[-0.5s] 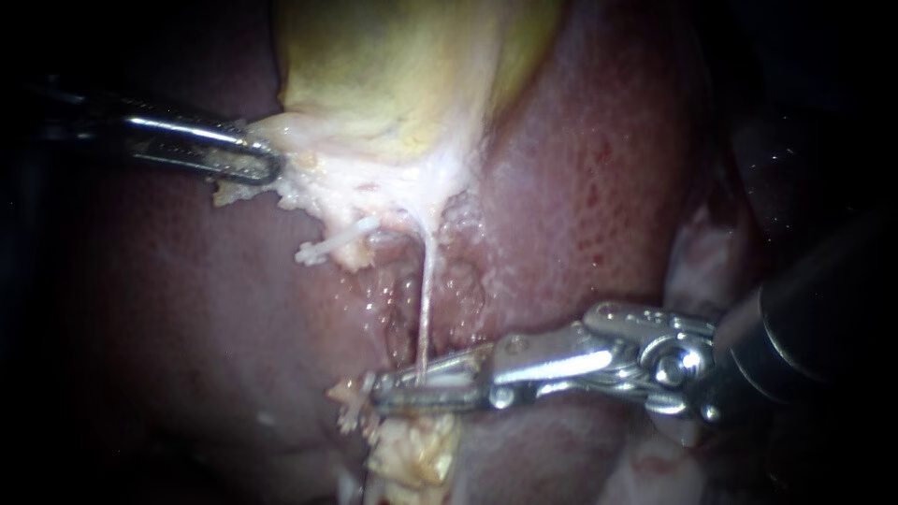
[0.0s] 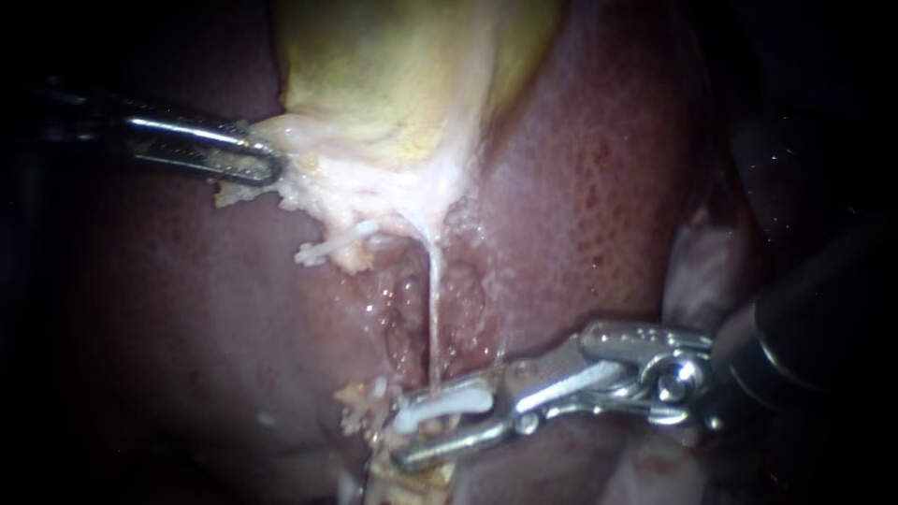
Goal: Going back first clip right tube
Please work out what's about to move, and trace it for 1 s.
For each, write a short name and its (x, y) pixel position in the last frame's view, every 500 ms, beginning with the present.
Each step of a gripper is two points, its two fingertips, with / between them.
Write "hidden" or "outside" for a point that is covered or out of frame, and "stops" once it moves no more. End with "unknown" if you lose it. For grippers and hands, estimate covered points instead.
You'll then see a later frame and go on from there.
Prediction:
white surgical clip: (442, 410) (438, 343) (437, 339)
thin tissue tube: (435, 316) (436, 286) (435, 285)
right gripper: (394, 462)/(393, 400) (407, 389)/(441, 318) (451, 370)/(465, 293)

